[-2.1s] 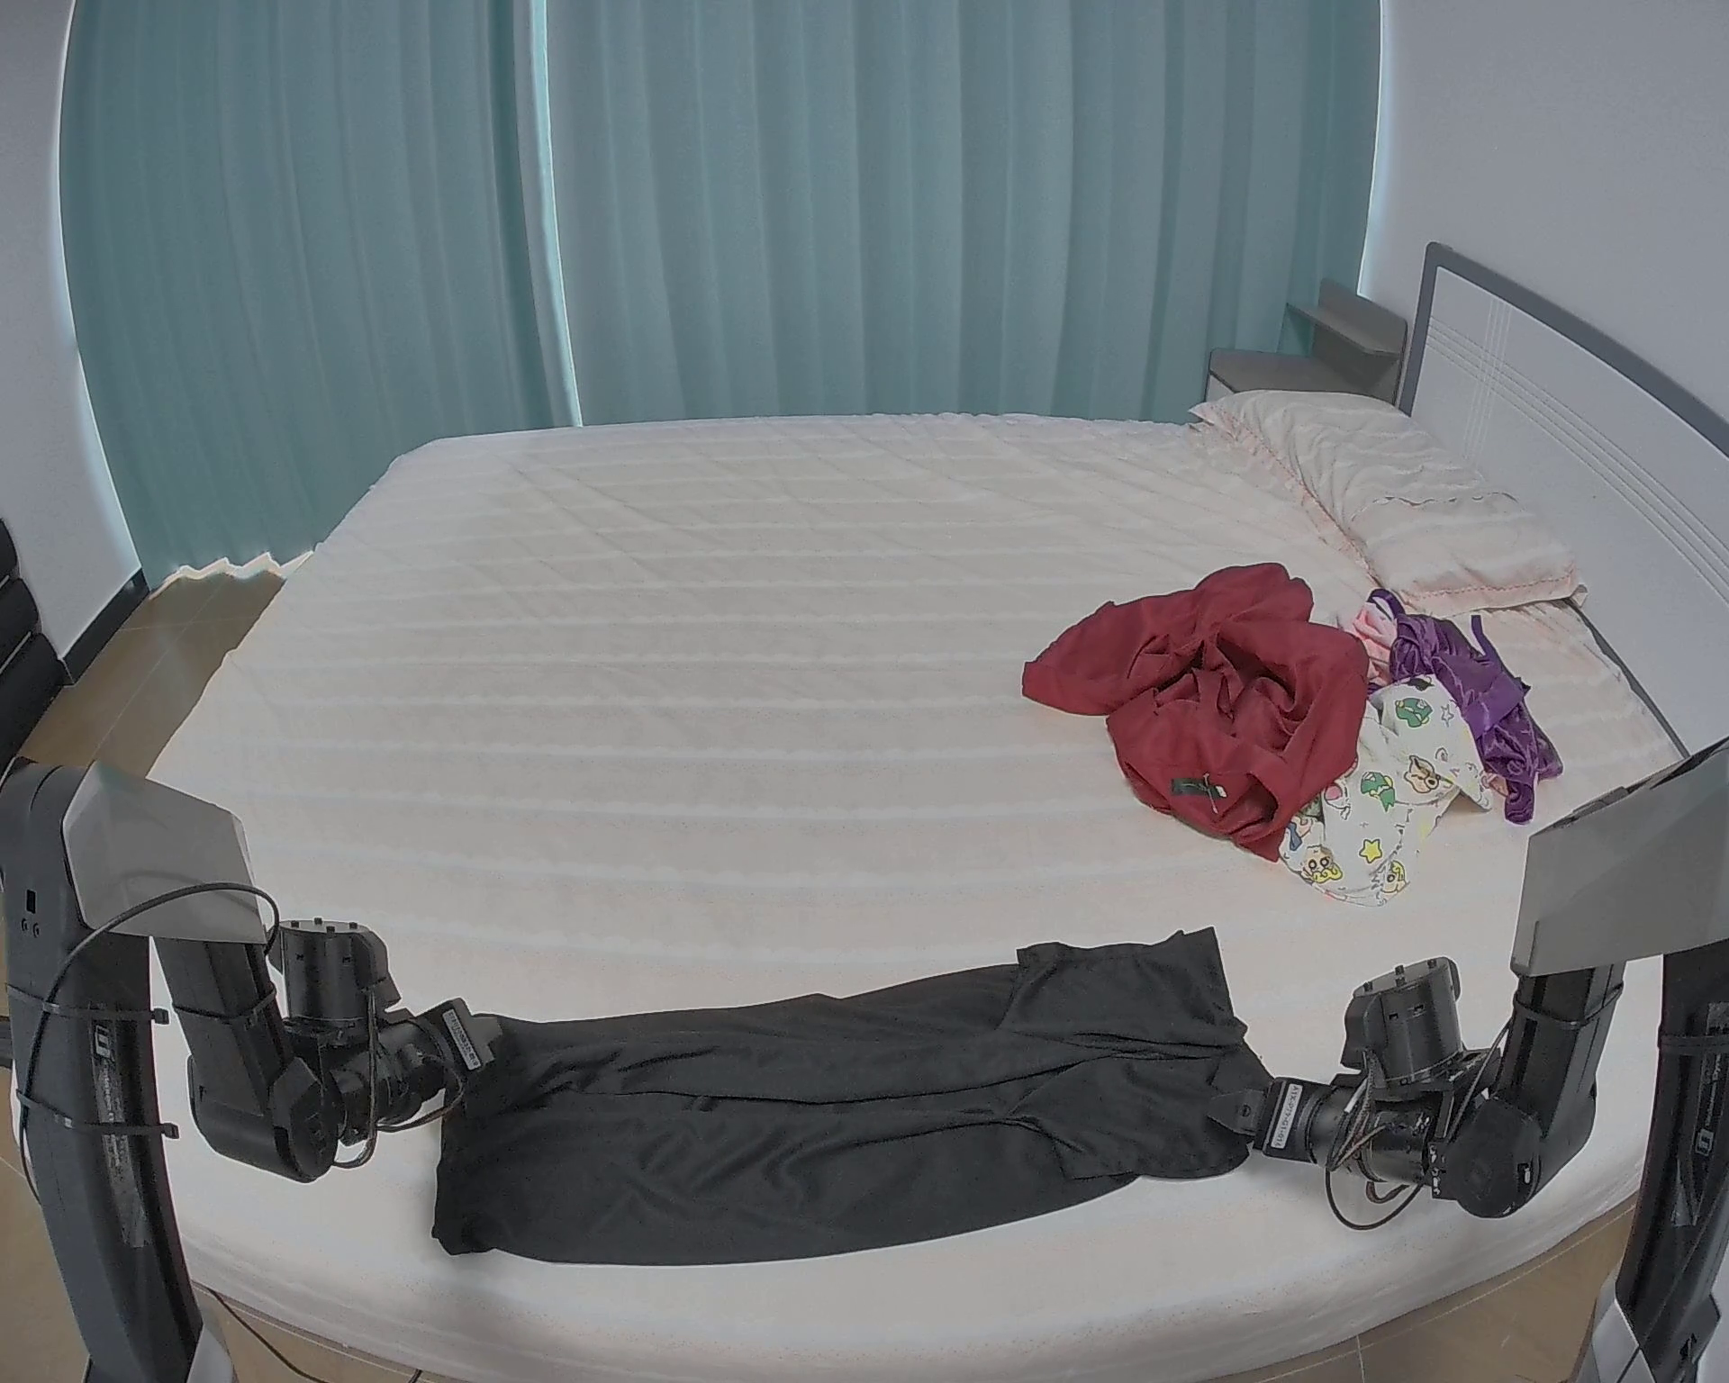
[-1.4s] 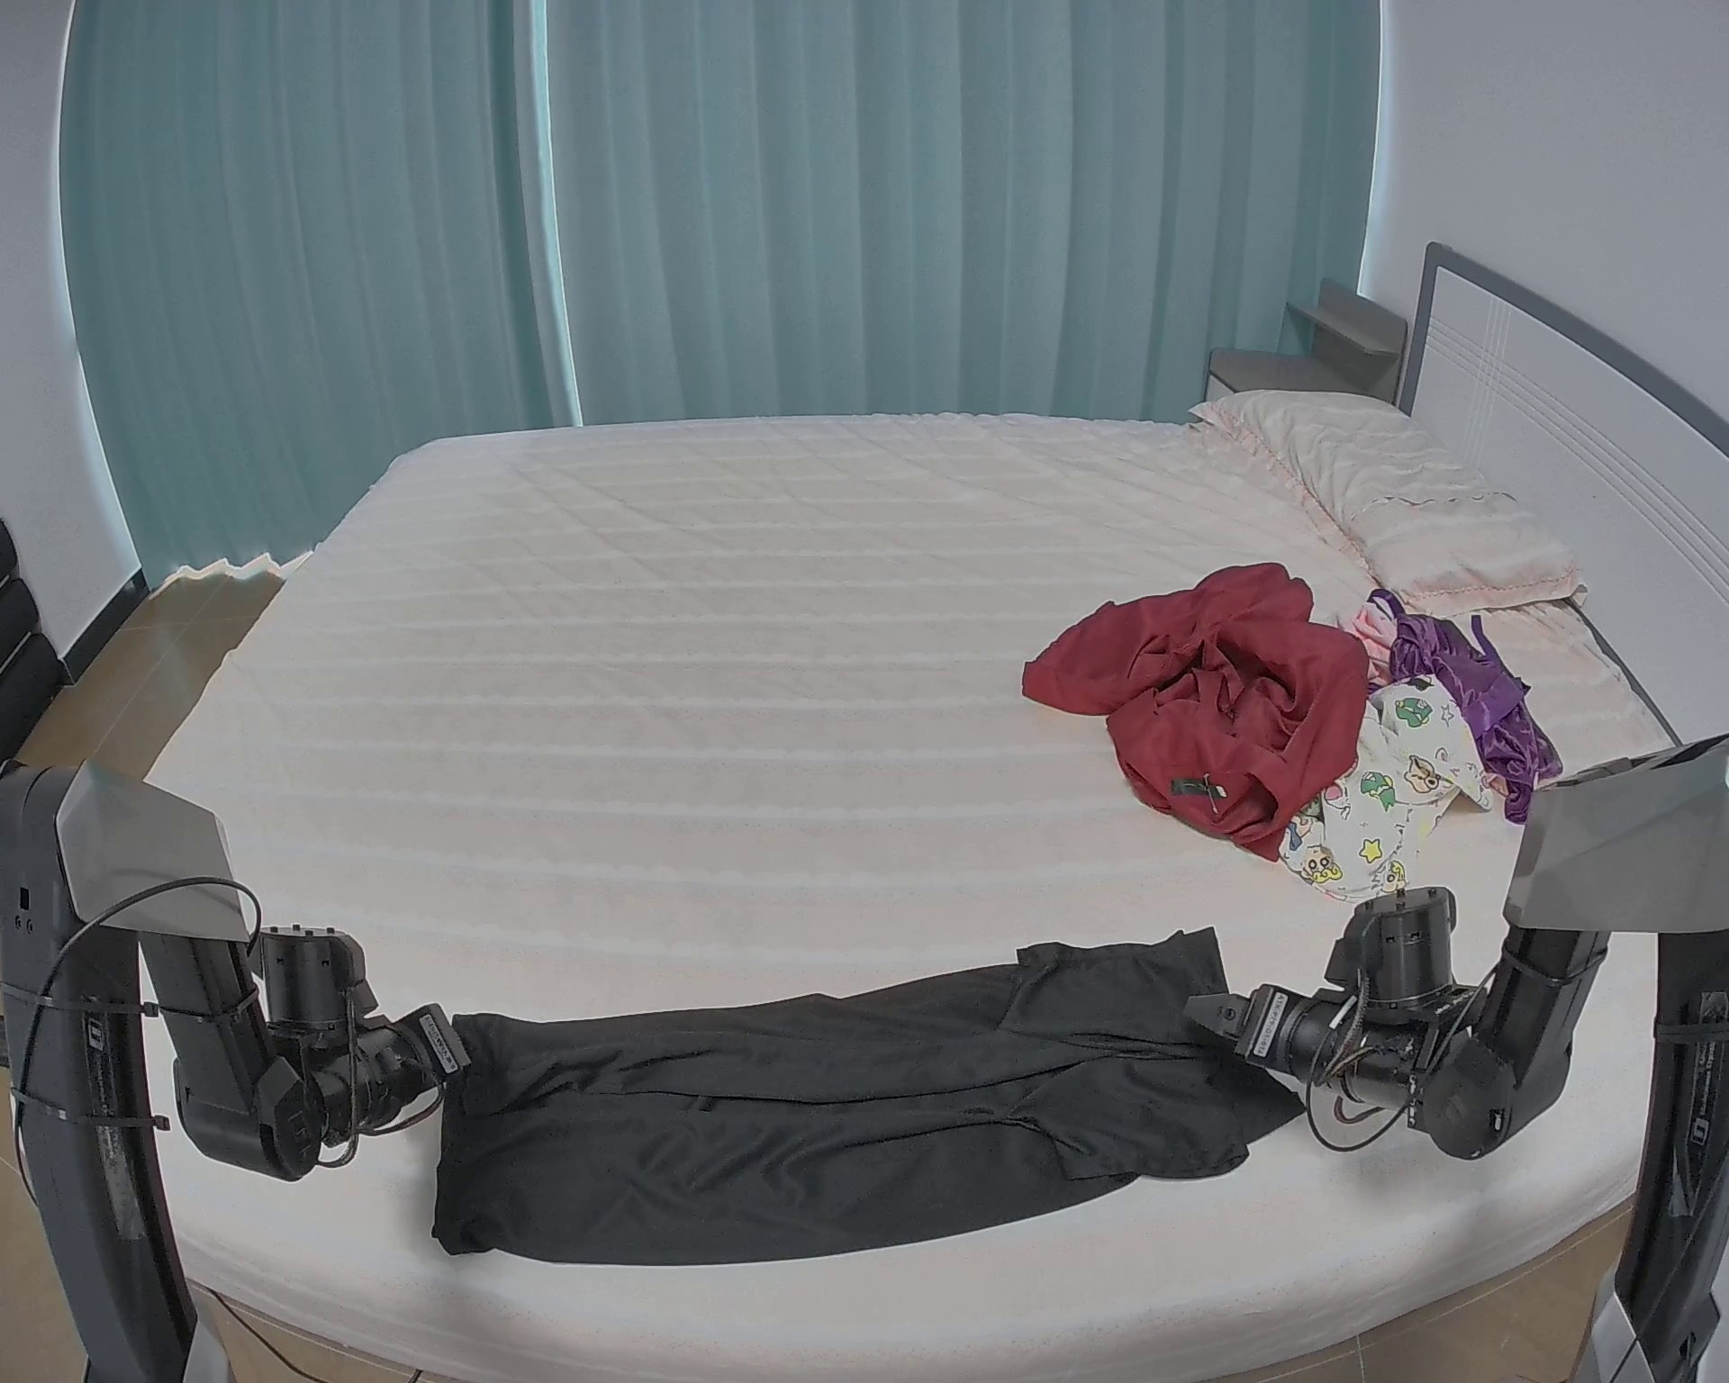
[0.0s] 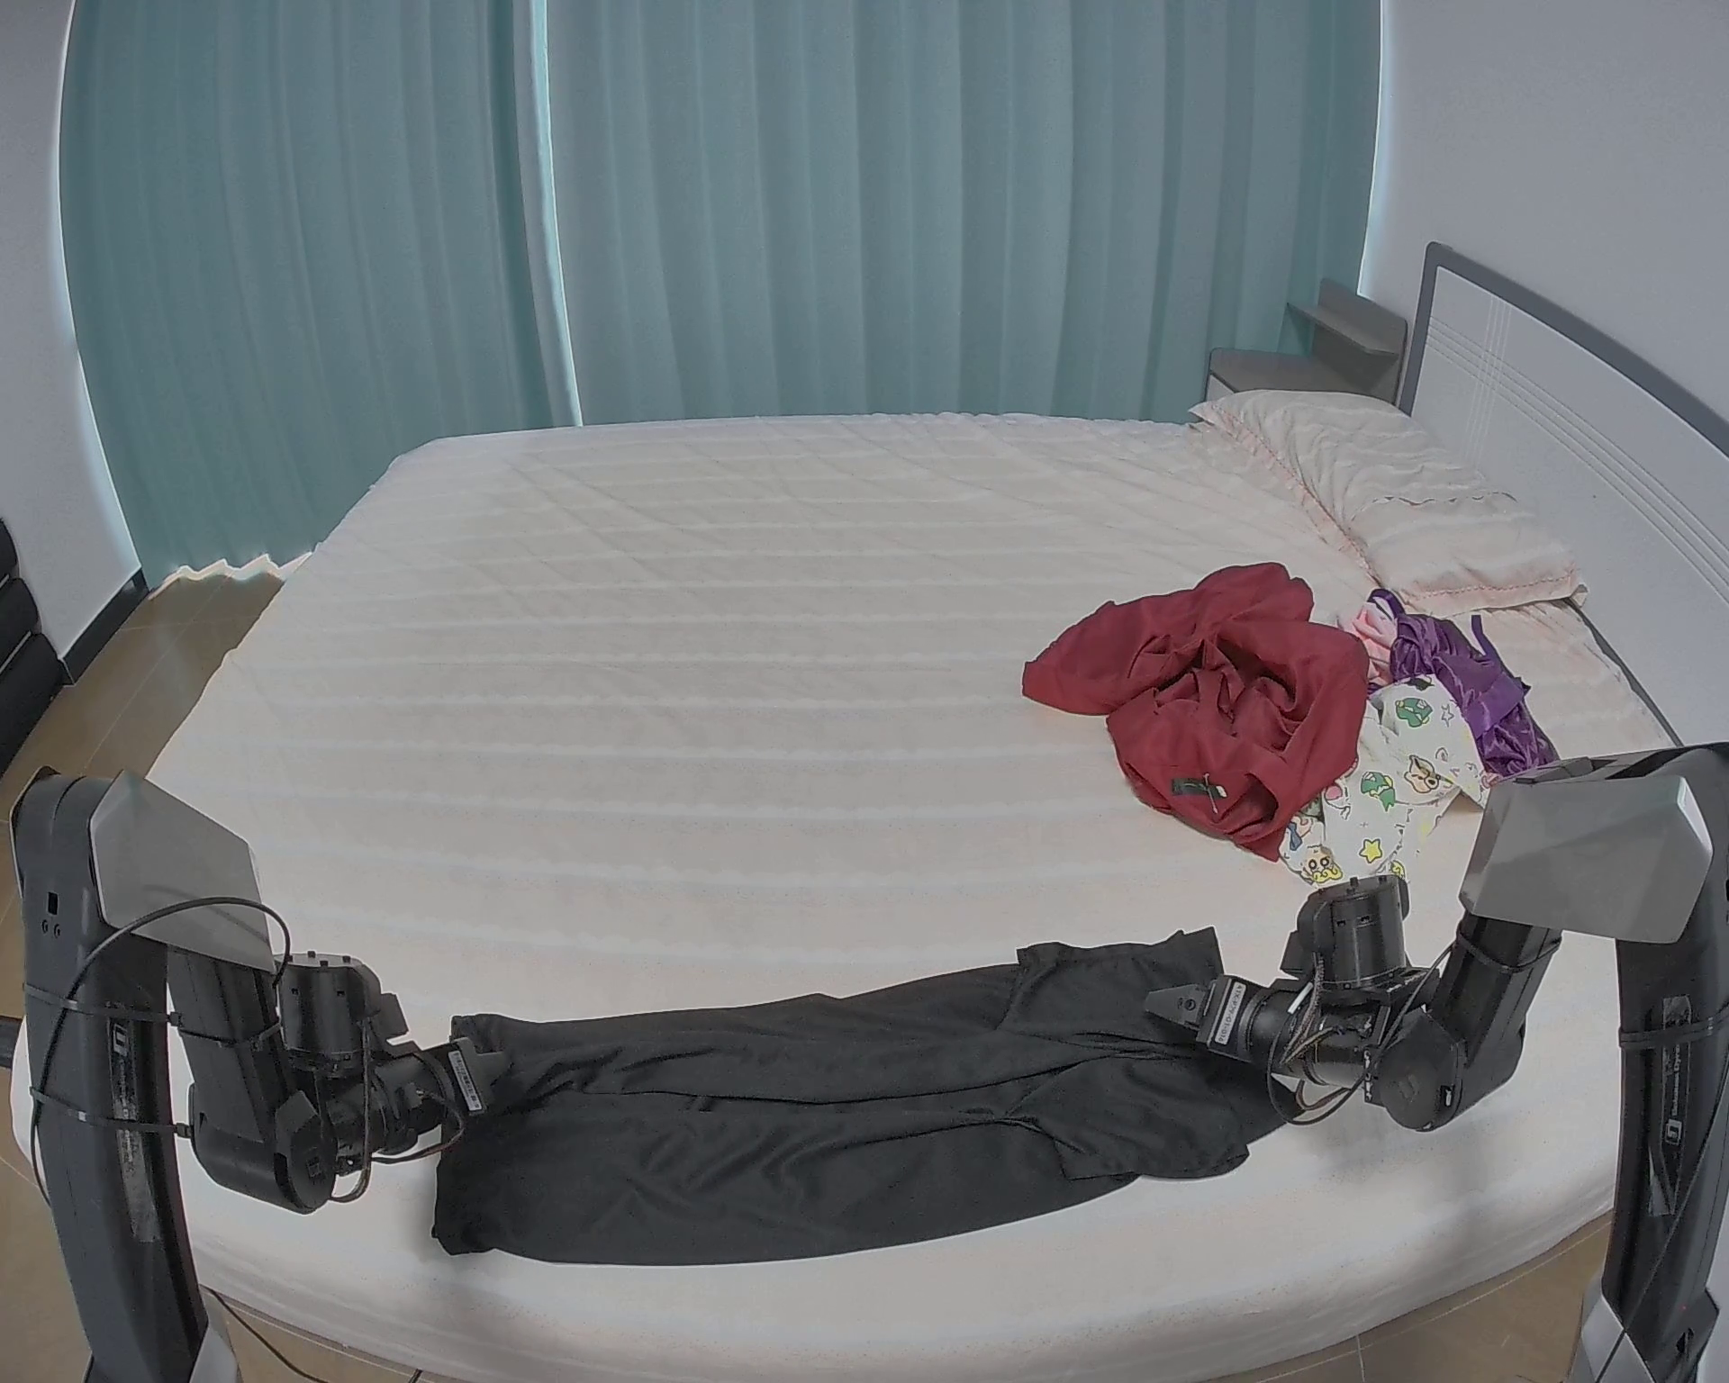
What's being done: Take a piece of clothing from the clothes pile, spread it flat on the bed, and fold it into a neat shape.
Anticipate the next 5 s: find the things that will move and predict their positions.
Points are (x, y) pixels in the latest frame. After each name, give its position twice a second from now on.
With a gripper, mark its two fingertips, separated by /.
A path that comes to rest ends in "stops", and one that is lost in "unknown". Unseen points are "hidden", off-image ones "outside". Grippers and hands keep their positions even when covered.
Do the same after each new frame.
black shirt: (851, 1110) (850, 1109) (848, 1108) (848, 1108) (848, 1108) (848, 1108) (848, 1108) (848, 1108) (848, 1108) (846, 1110) (813, 1112)
robot's left gripper: (469, 1069)/(504, 1059) (451, 1065)/(456, 1064) (446, 1064)/(451, 1063) (442, 1075)/(447, 1074) (418, 1093)/(478, 1076) (412, 1082)/(492, 1051) (418, 1070)/(507, 1058) (448, 1093)/(545, 1091) (451, 1119)/(551, 1127) (494, 1121)/(507, 1122) (481, 1109)/(490, 1110)
robot's right gripper: (1154, 998)/(1241, 1029) (1151, 986)/(1236, 1023) (1157, 996)/(1208, 1021) (1203, 1011)/(1209, 1014) (1187, 1024)/(1225, 1040) (1202, 993)/(1285, 1036) (1202, 1000)/(1285, 1040) (1192, 1015)/(1277, 1052) stops

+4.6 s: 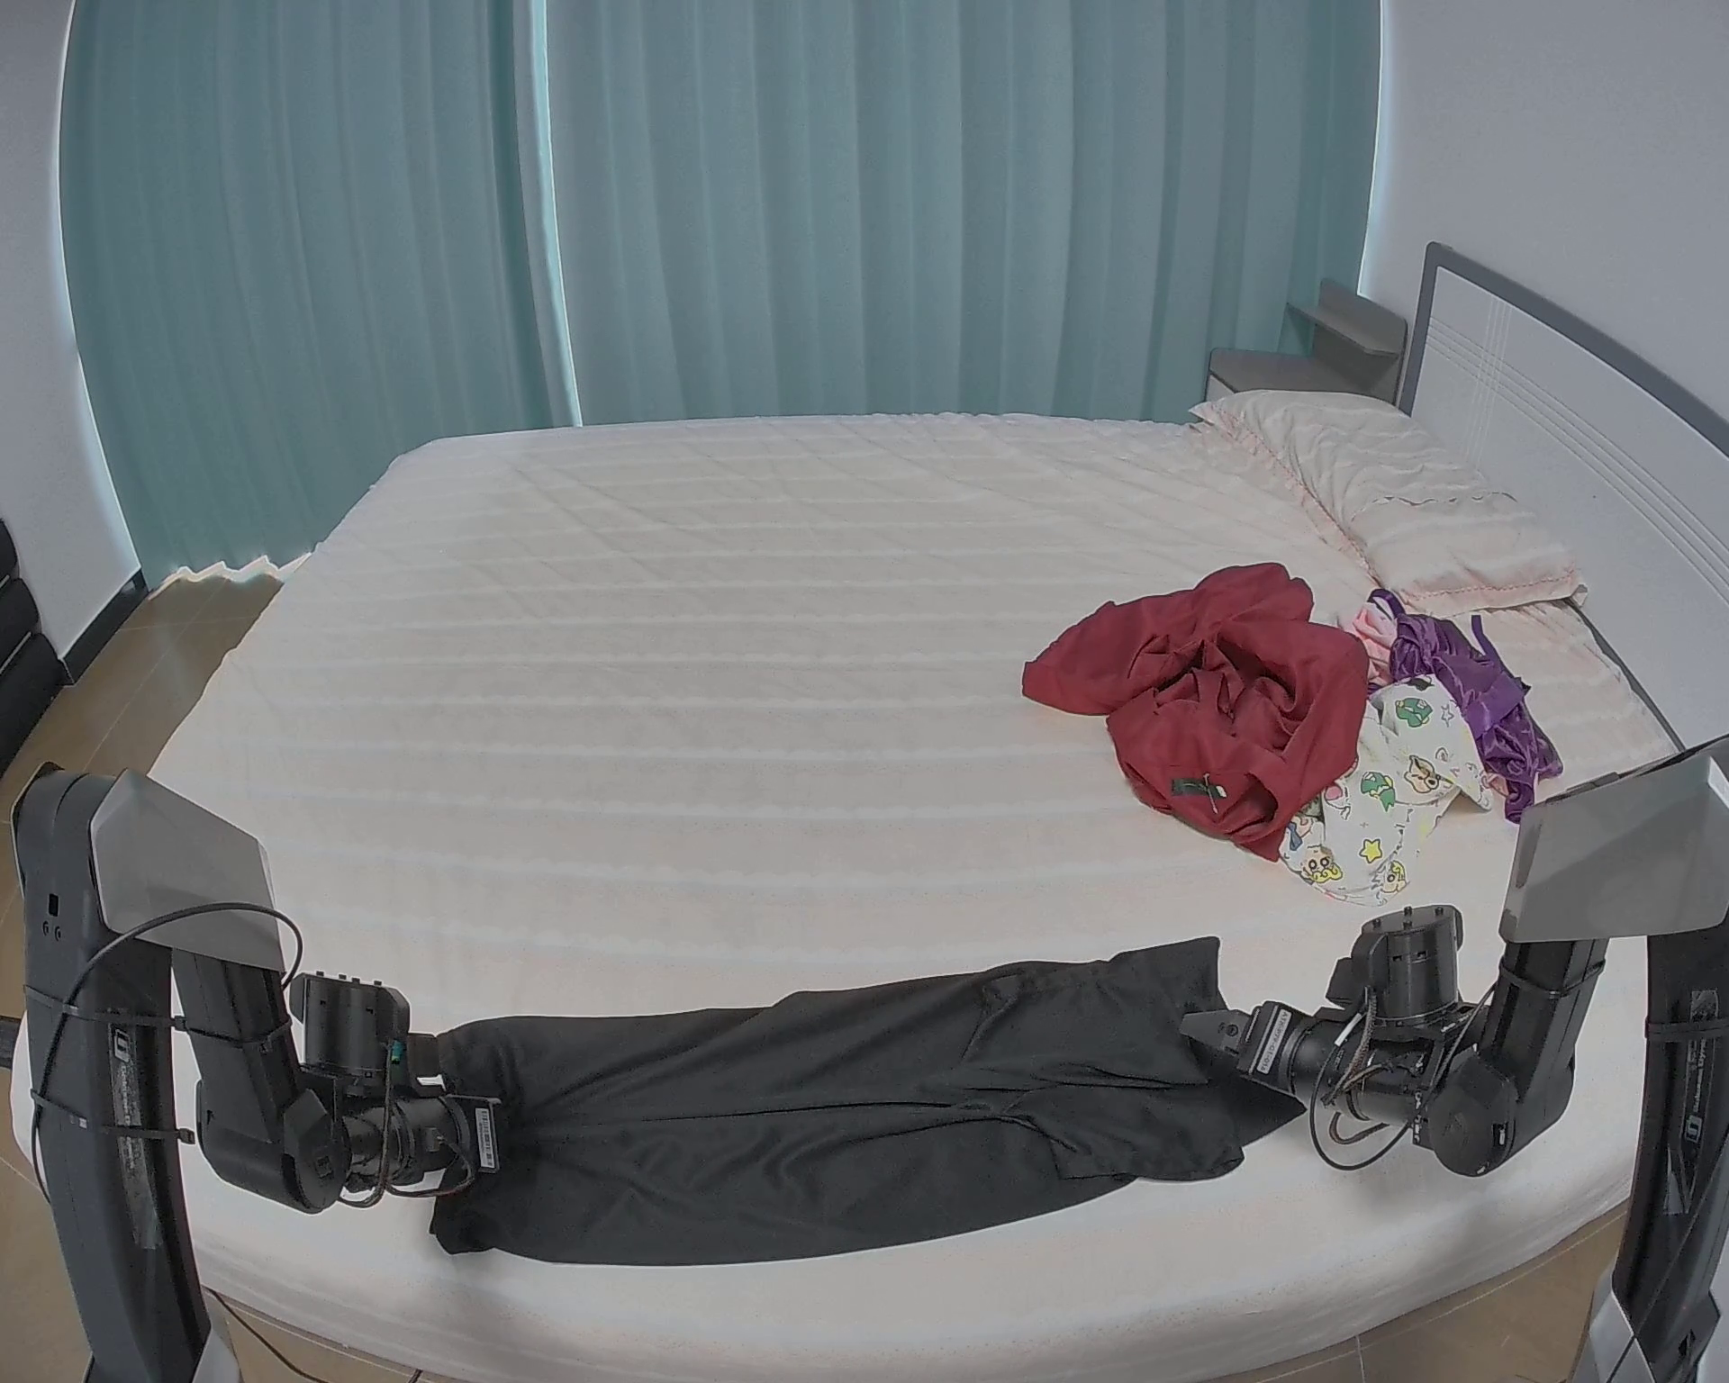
black shirt: (846, 1110) (805, 1113) (765, 1115) (688, 1118) (727, 1120) (801, 1121) (864, 1121) (874, 1121) (883, 1121) stops
robot's left gripper: (496, 1122)/(504, 1122) (468, 1099)/(477, 1100) (374, 1058)/(382, 1057) (263, 1012)/(270, 1009) (389, 988)/(399, 986) (680, 986)/(693, 984) (932, 977)/(946, 973) (959, 980)/(998, 970) (895, 1018)/(1039, 979) (997, 942)/(1118, 894) (993, 1024)/(1104, 986)

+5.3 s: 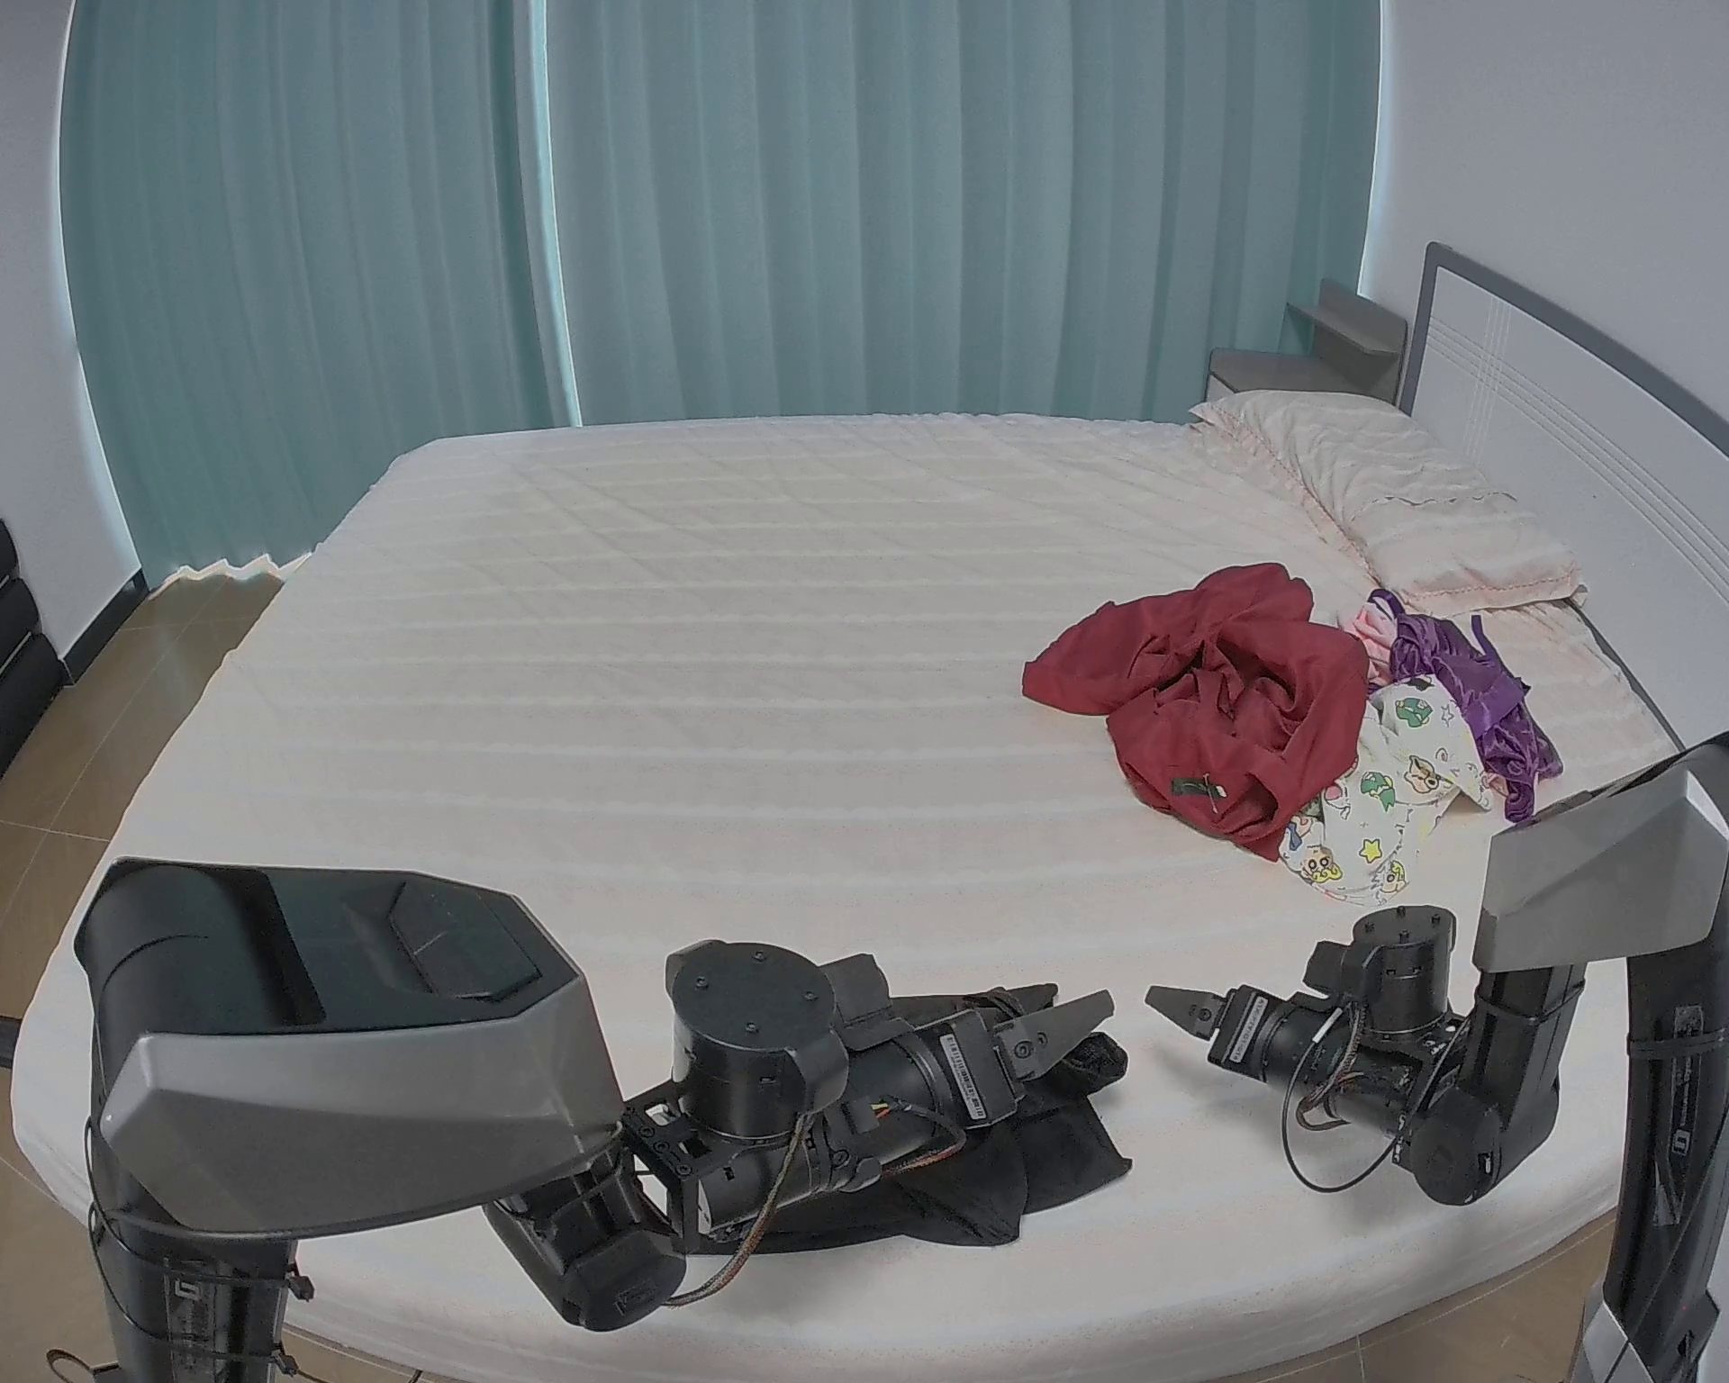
black shirt: (889, 1121) (889, 1121) (889, 1121) (888, 1121) (883, 1121) (884, 1121) (886, 1118) (887, 1102) (888, 1085) (893, 1072) (922, 1074)
robot's left gripper: (991, 1035)/(1101, 997) (983, 1035)/(1094, 997) (978, 1030)/(1087, 992) (975, 1027)/(1083, 987) (975, 1023)/(1084, 984) (877, 1017)/(987, 978) (698, 1082)/(801, 1040) (604, 1127)/(691, 1063) (588, 1145)/(673, 1080) (571, 1134)/(660, 1083) (563, 1158)/(653, 1108)
robot's right gripper: (1156, 991)/(1239, 1024) (1108, 1068)/(1193, 1081) (1079, 1100)/(1162, 1062) (976, 1112)/(1062, 1053) (1003, 1071)/(1008, 1068) (1047, 1063)/(1051, 1060) (1041, 1090)/(1109, 1057) (1116, 990)/(1199, 980) (1042, 1044)/(1144, 1024) (948, 1079)/(1071, 1051) (945, 1082)/(1073, 1050)

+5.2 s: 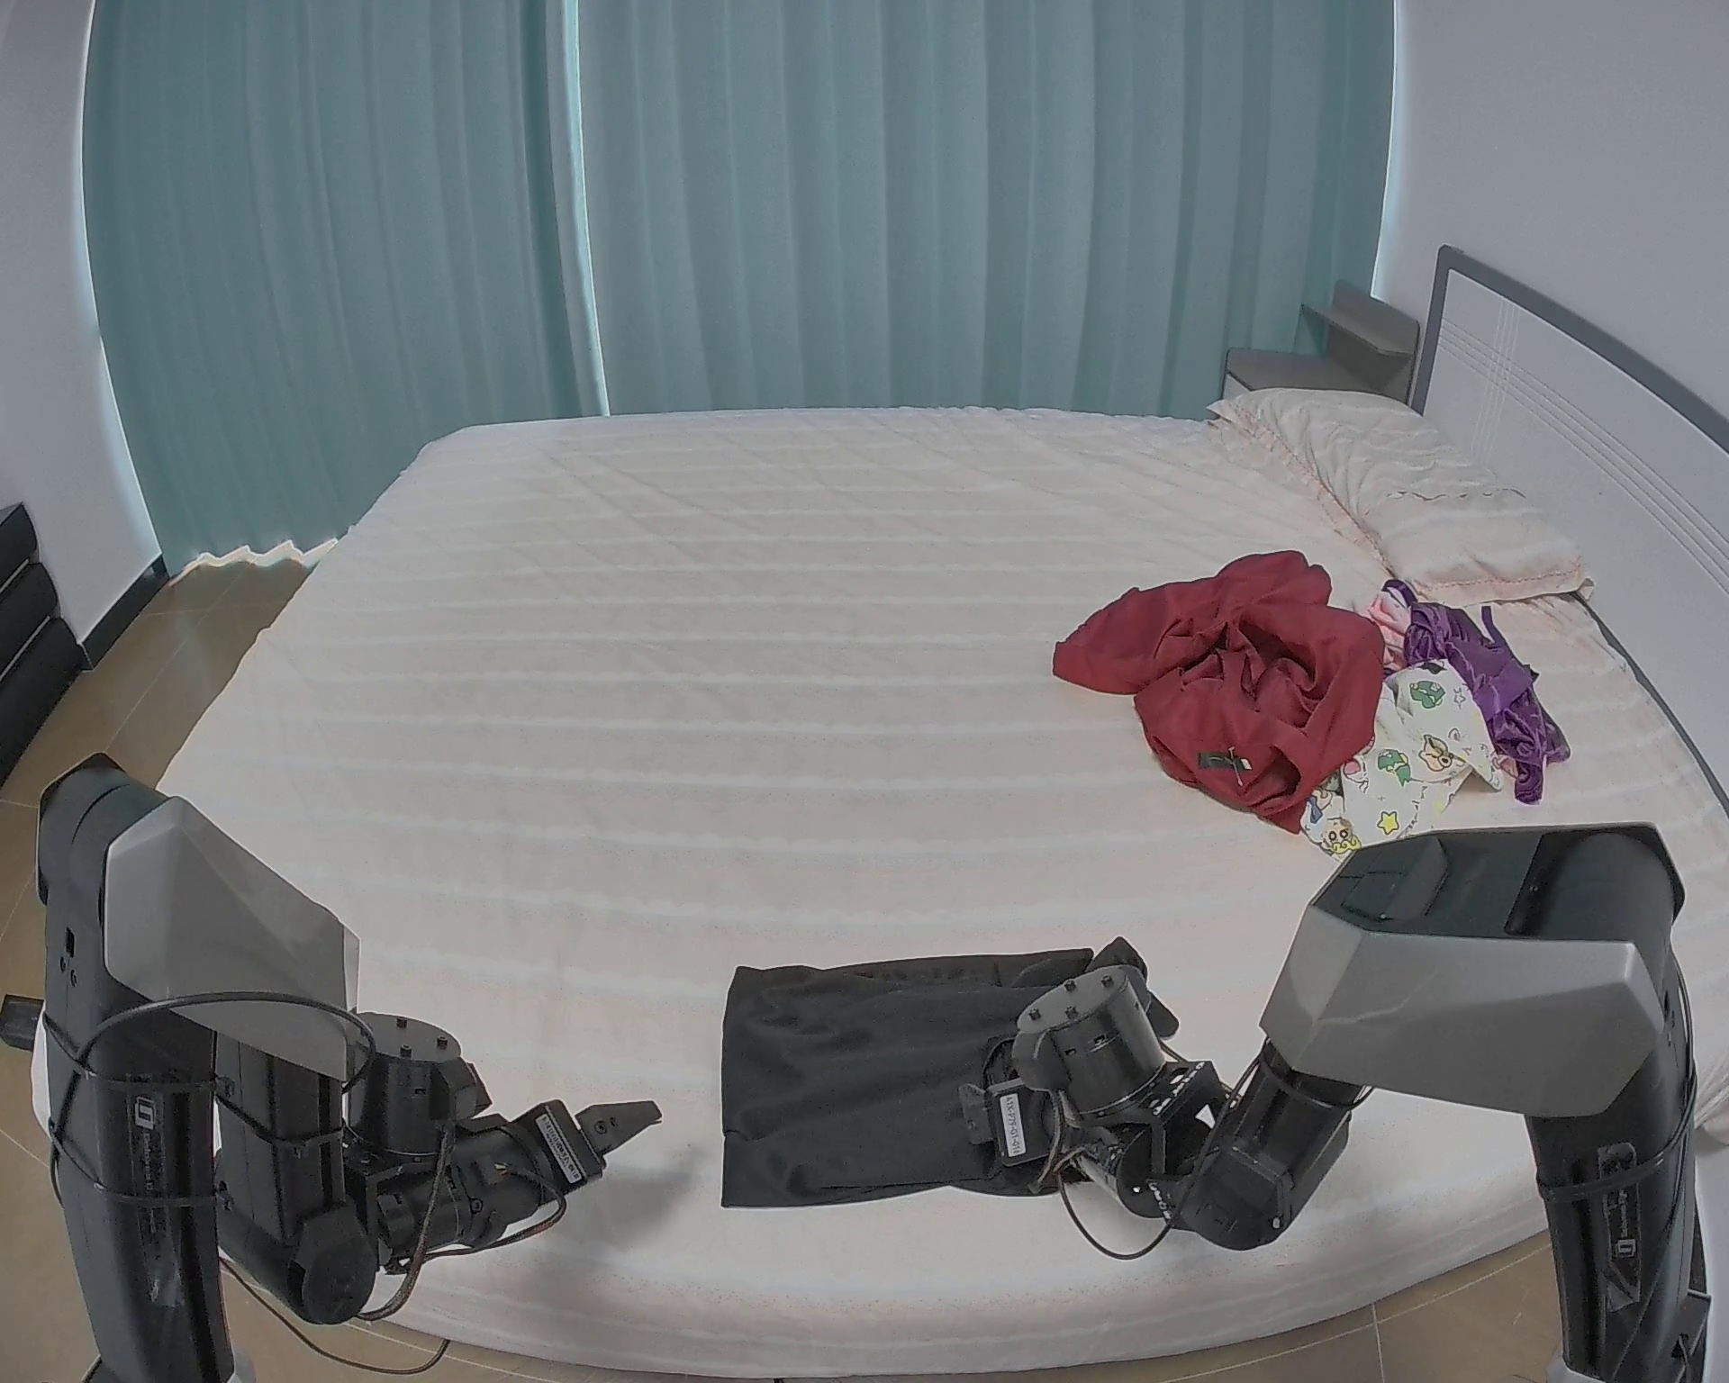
robot's right gripper: (975, 1081)/(1102, 1048) (1068, 1078)/(1192, 1049) (1160, 1107)/(1276, 1082) (1164, 1035)/(1278, 1021) (1154, 998)/(1262, 998) (1080, 955)/(1179, 968) (1111, 968)/(1117, 969) (1147, 926)/(1153, 927) (1137, 915)/(1174, 928) (1121, 964)/(1218, 992) (1094, 1062)/(1200, 1077)

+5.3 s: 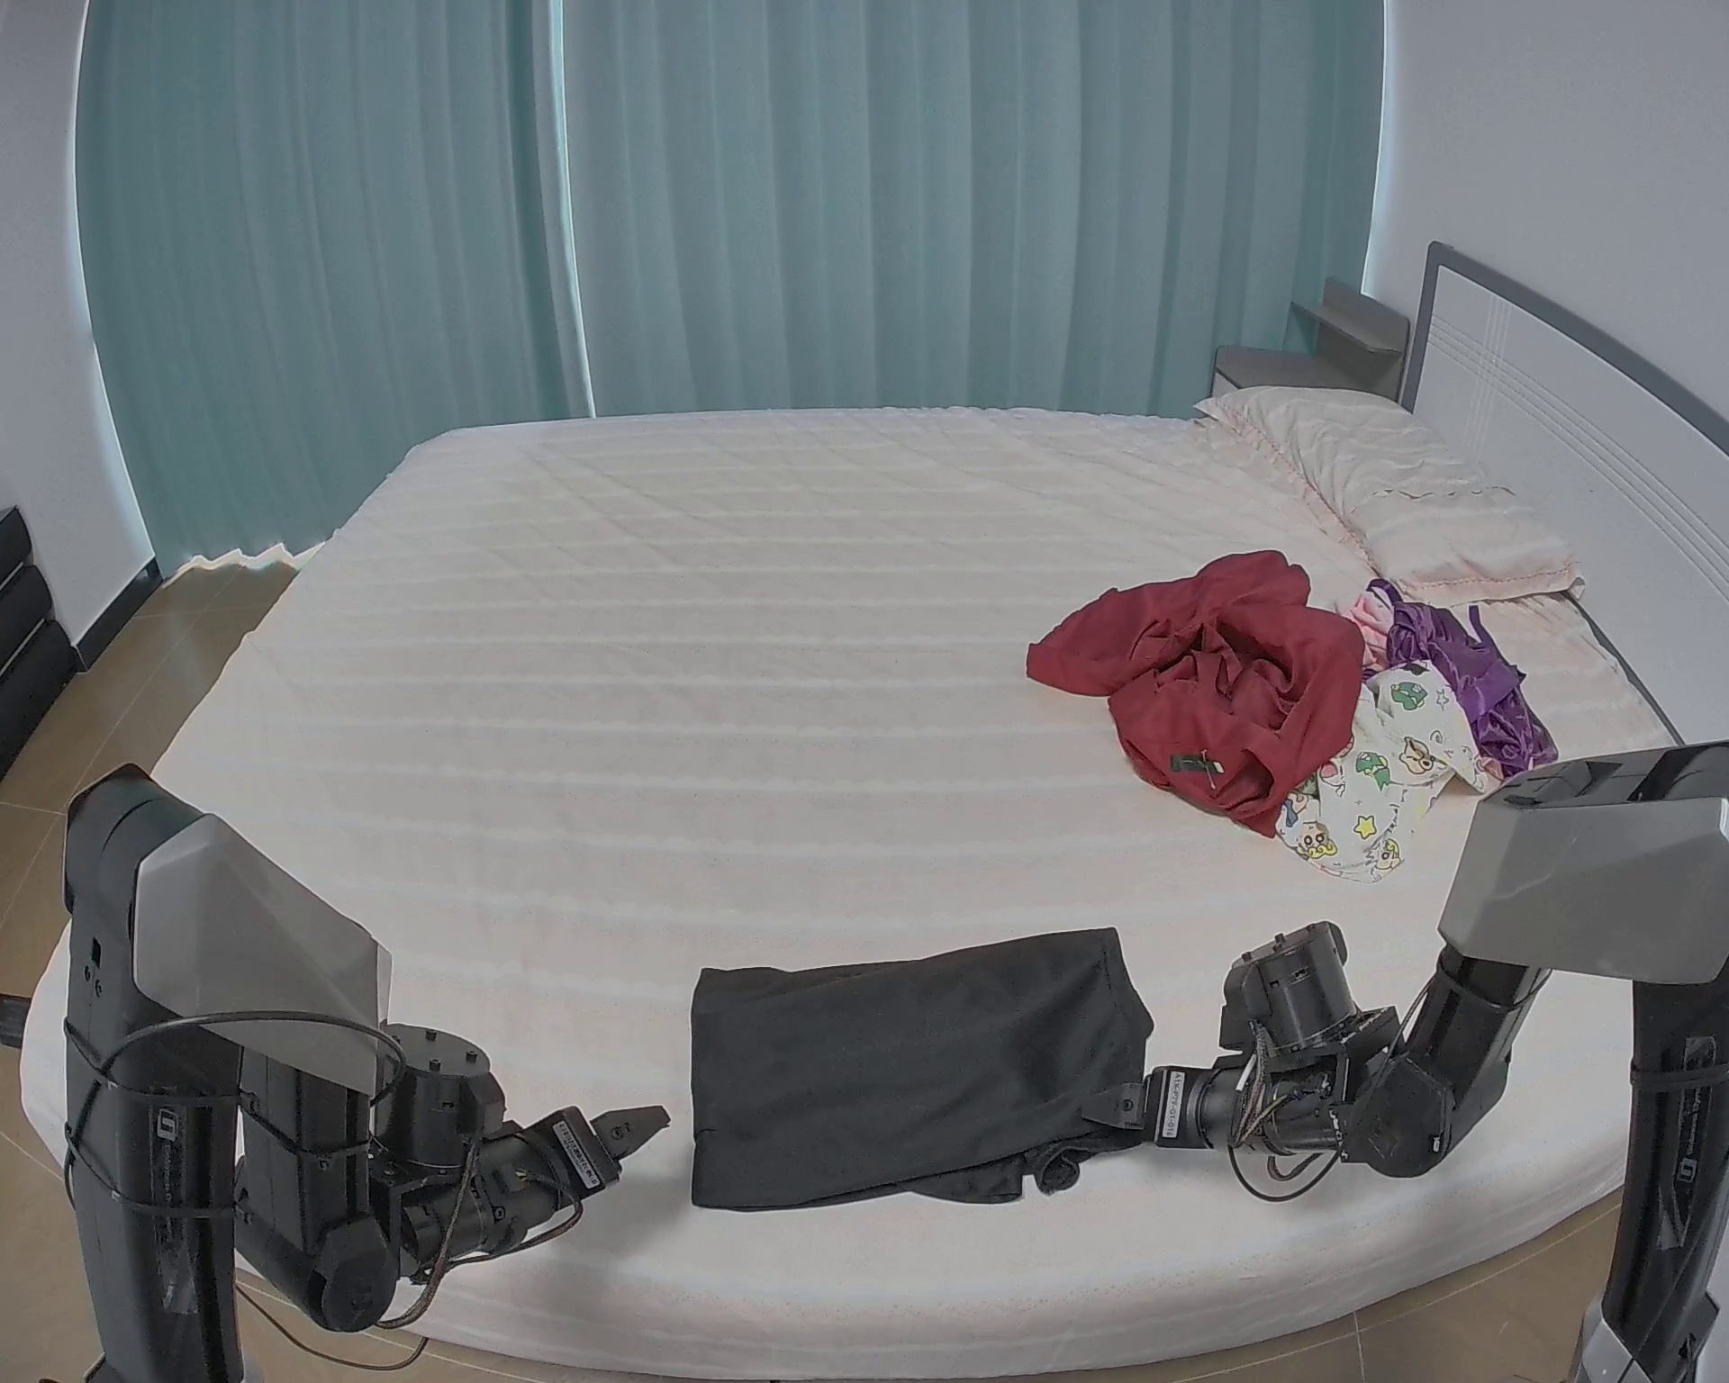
black shirt: (921, 1072) (921, 1072) (921, 1072) (924, 1075) (948, 1075) stops
robot's right gripper: (1092, 1102)/(1199, 1111) (1058, 1150)/(1162, 1122) (1054, 1162)/(1124, 1137) (1118, 1160)/(1124, 1158) (1157, 1152)/(1169, 1146) (1099, 1175)/(1197, 1116) (1124, 1153)/(1230, 1102) (1199, 1122)/(1304, 1076) (1181, 1071)/(1276, 1058) (1110, 1102)/(1189, 1107) (1182, 1129)/(1187, 1130)

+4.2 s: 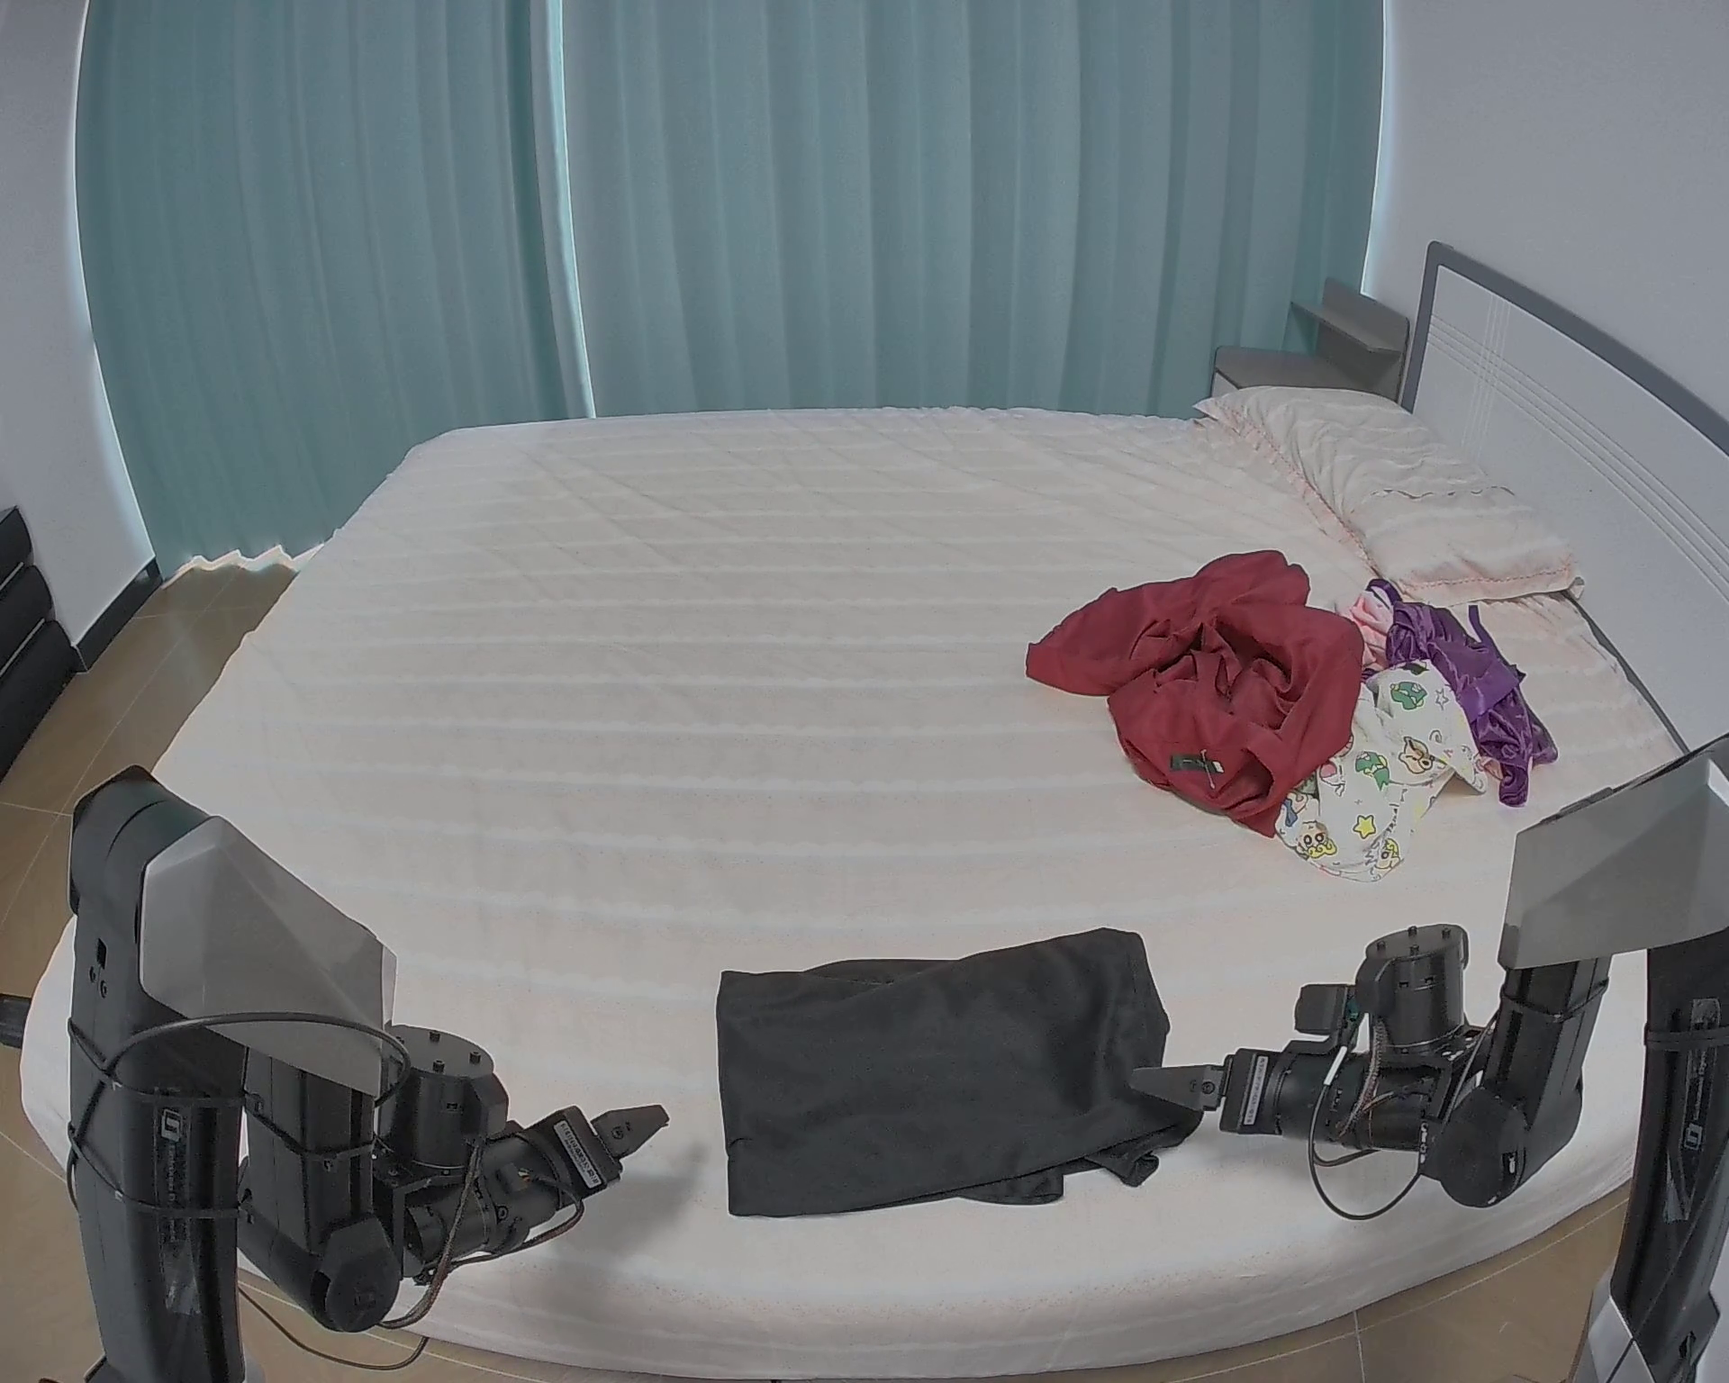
black shirt: (948, 1075) (954, 1077) (961, 1080) (962, 1080) (962, 1080) (962, 1114) (957, 1142) (946, 1149) stops
robot's left gripper: (564, 1165)/(658, 1116) (565, 1164)/(659, 1115) (565, 1164)/(658, 1115) (558, 1161)/(651, 1108) (576, 1166)/(674, 1117) (578, 1167)/(676, 1119) (580, 1168)/(679, 1120) (586, 1170)/(683, 1118) (587, 1171)/(686, 1121) (589, 1166)/(687, 1115) (612, 1083)/(712, 1037)
robot's right gripper: (1138, 1073)/(1221, 1081) (1149, 1117)/(1173, 1119) (1199, 1137)/(1204, 1136) (1164, 1120)/(1247, 1112) (1174, 1086)/(1257, 1089) (1167, 1066)/(1246, 1081) (1128, 1027)/(1206, 1047) (1099, 1008)/(1180, 1029) (1095, 999)/(1174, 1024) (1117, 1025)/(1122, 1026) (1141, 1010)/(1146, 1012)

